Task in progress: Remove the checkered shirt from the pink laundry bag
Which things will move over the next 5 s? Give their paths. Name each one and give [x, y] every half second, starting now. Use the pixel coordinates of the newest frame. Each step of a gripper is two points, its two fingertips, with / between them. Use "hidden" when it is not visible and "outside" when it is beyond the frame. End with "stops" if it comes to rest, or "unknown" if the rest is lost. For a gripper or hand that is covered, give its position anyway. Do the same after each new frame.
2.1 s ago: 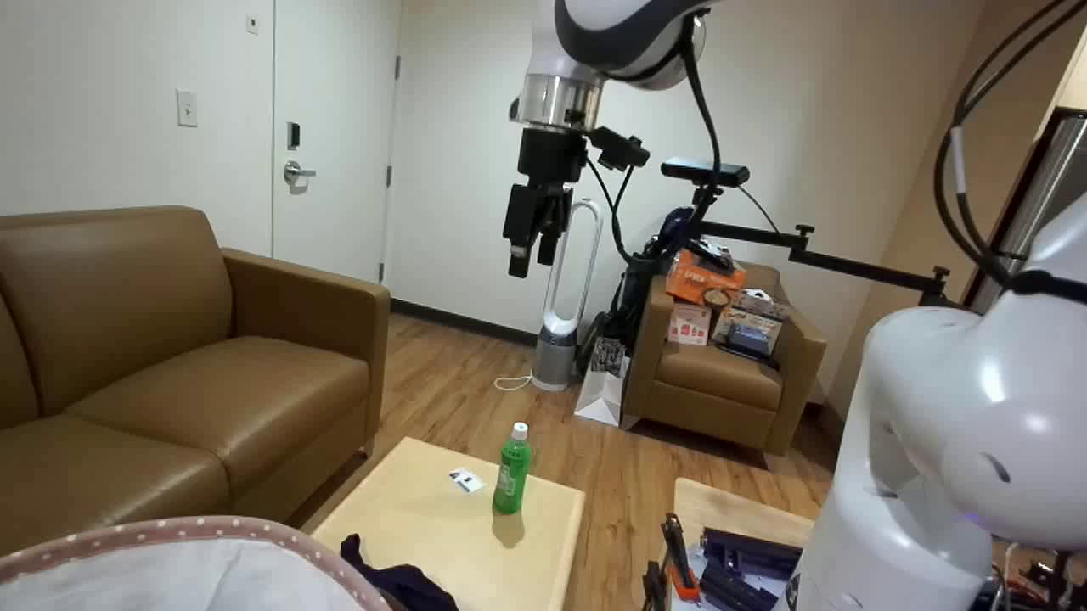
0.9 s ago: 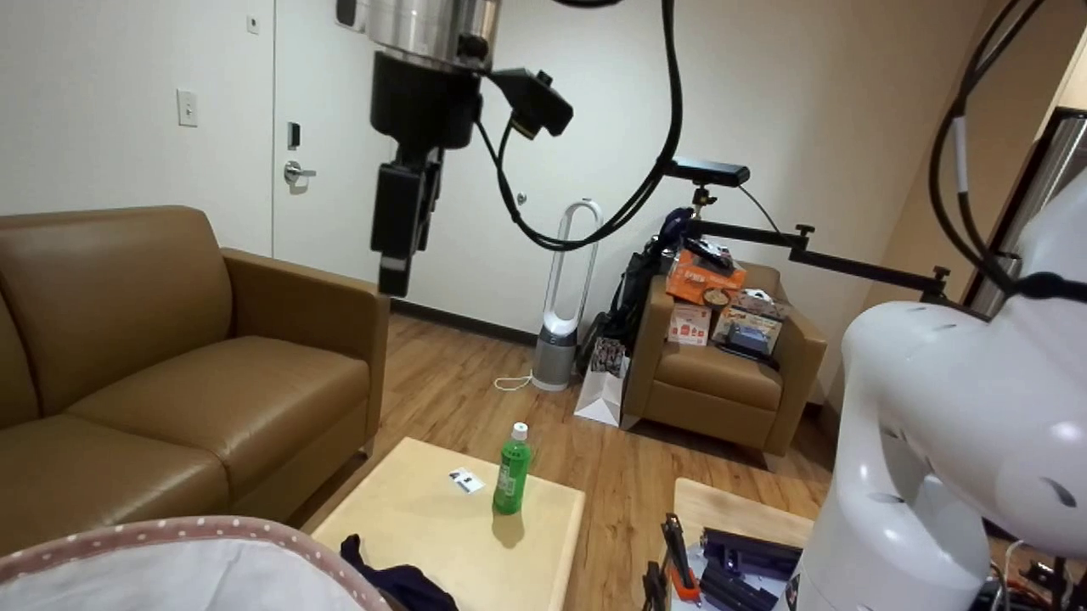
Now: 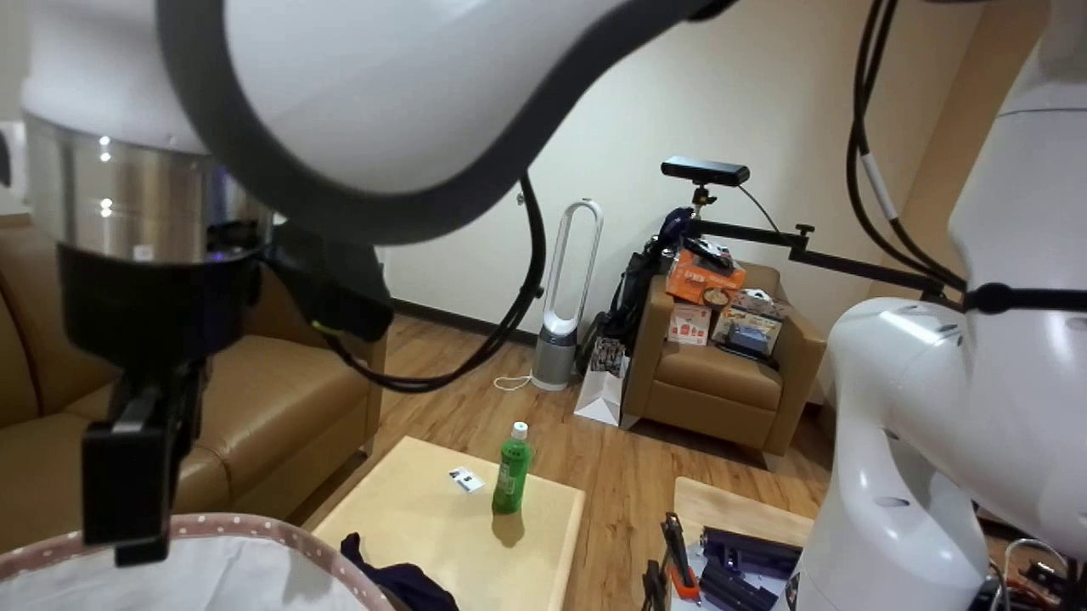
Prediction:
gripper: [186, 437]/[151, 546] [172, 452]/[133, 566] outside outside outside outside outside outside outside outside [75, 497]/[68, 547]

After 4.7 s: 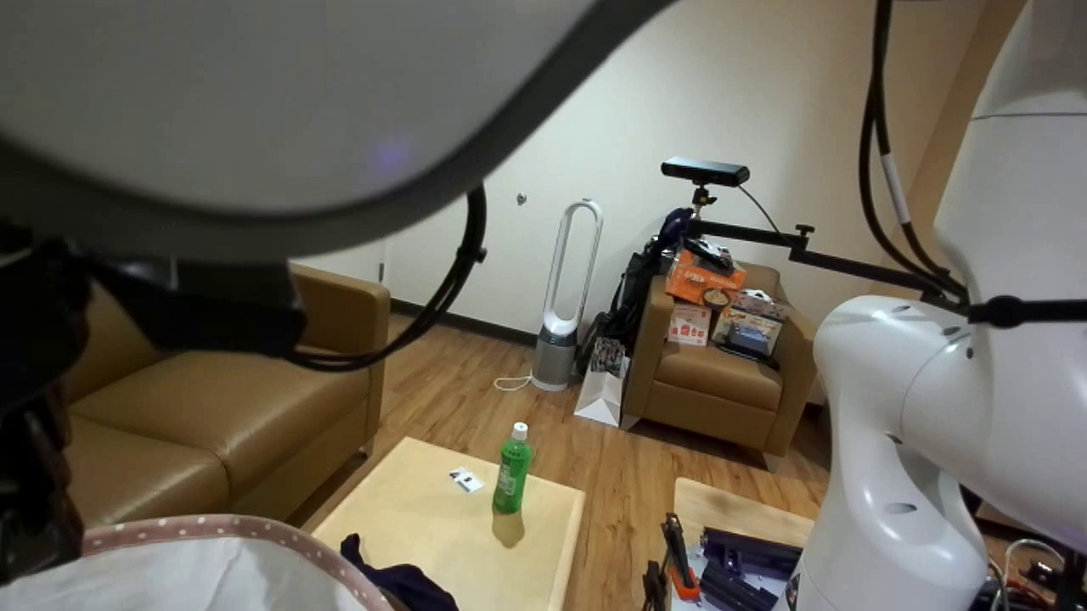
gripper: [54, 545]/[53, 555] [74, 489]/[63, 562] [64, 486]/[50, 577] outside outside outside outside outside outside outside [6, 498]/[3, 510]

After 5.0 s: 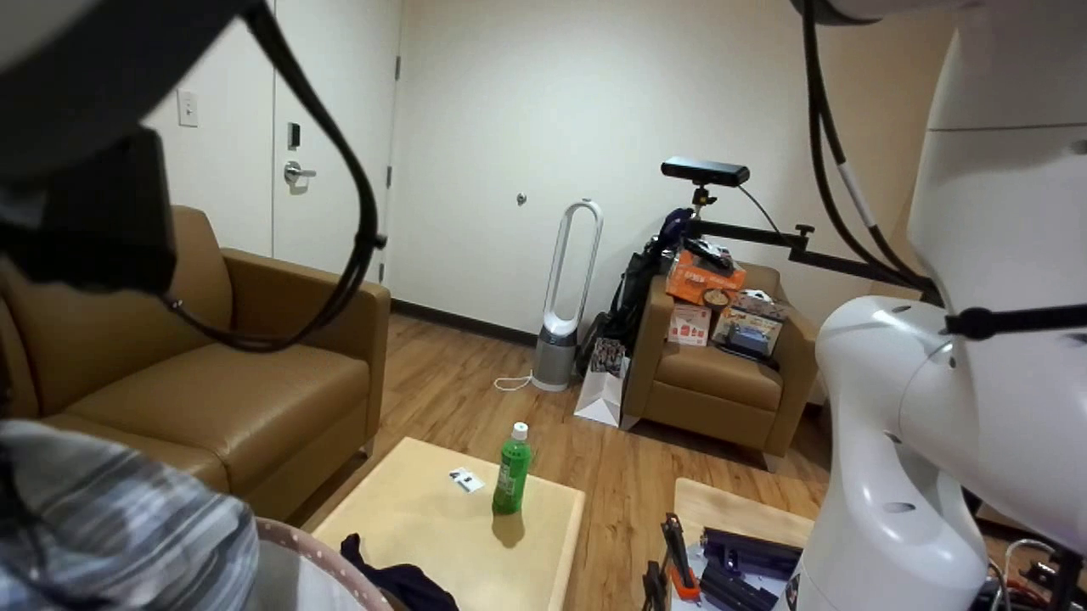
grey and white checkered shirt: [112, 535] [187, 430] [262, 326] [368, 314] [408, 318] [422, 331] [406, 373] [392, 414] [386, 435] [379, 454] [361, 481]
gripper: [6, 498]/[3, 510] [138, 256]/[137, 263] [291, 100]/[290, 104] outside outside [485, 26]/[483, 27] [468, 160]/[465, 162] [469, 157]/[466, 159] [448, 231]/[445, 233] [438, 242]/[435, 245] [393, 300]/[390, 303]

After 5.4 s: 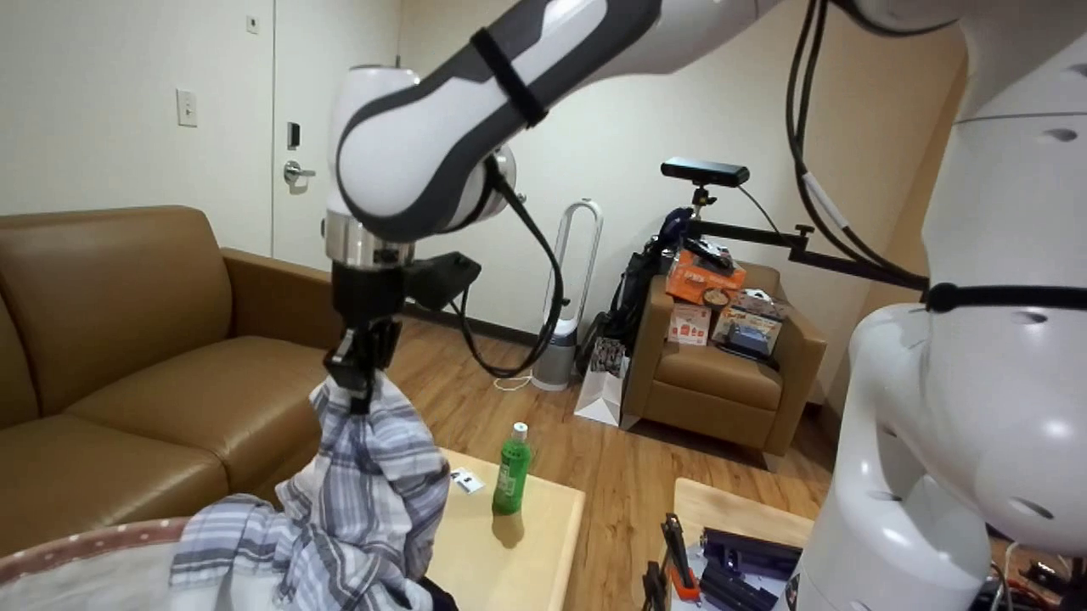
grey and white checkered shirt: [335, 524] [304, 561] [299, 567] [304, 565] [284, 567] stops
gripper: [367, 405]/[364, 408] [353, 526]/[350, 531] [386, 558]/[383, 562] [382, 536]/[377, 541] [314, 503]/[287, 529] [322, 441]/[281, 481] [295, 386]/[259, 431] [281, 440]/[261, 498] [280, 499]/[277, 562] [287, 537]/[287, 572] [285, 540]/[284, 565]

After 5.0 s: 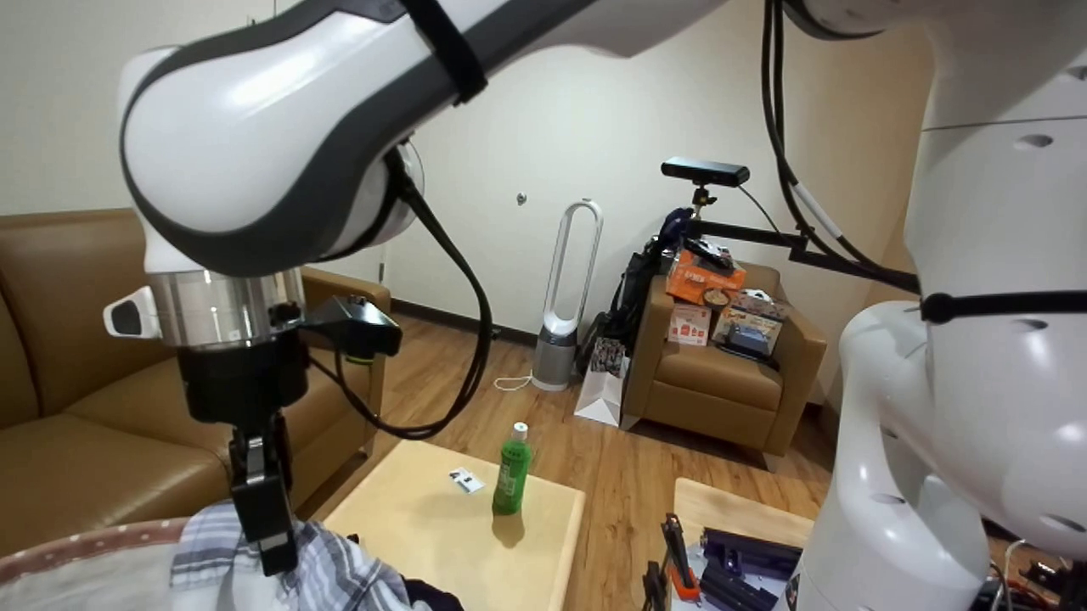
gripper: [285, 540]/[284, 565] [271, 520]/[271, 536] [272, 521]/[272, 530] [264, 494]/[263, 525] [262, 496]/[262, 501] [262, 486]/[262, 512] [261, 468]/[261, 524] [263, 460]/[265, 522] [264, 485]/[267, 526] [263, 505]/[264, 516] [261, 490]/[262, 494]

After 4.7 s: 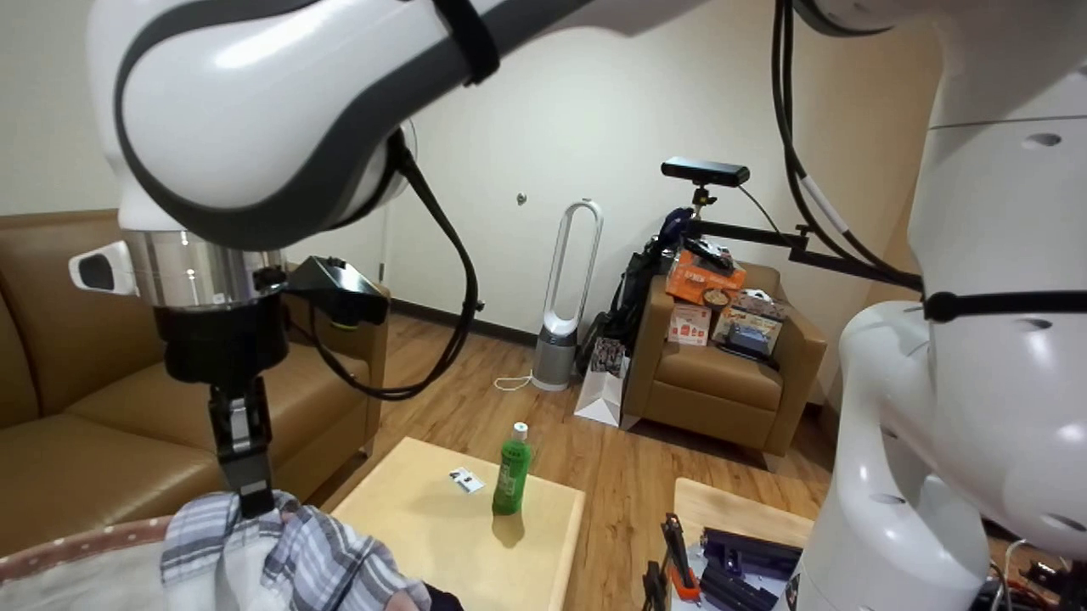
grey and white checkered shirt: [282, 560] [281, 547] [323, 523] [350, 543] [348, 554] [345, 564] stops
gripper: [261, 503]/[261, 509] [272, 469]/[272, 474] [351, 436]/[350, 440] [390, 457]/[389, 460] [387, 507]/[385, 511] [377, 506]/[363, 534] [348, 473]/[310, 517] [366, 453]/[335, 504] [367, 478]/[343, 548] [381, 515]/[364, 576] [376, 543]/[370, 565]

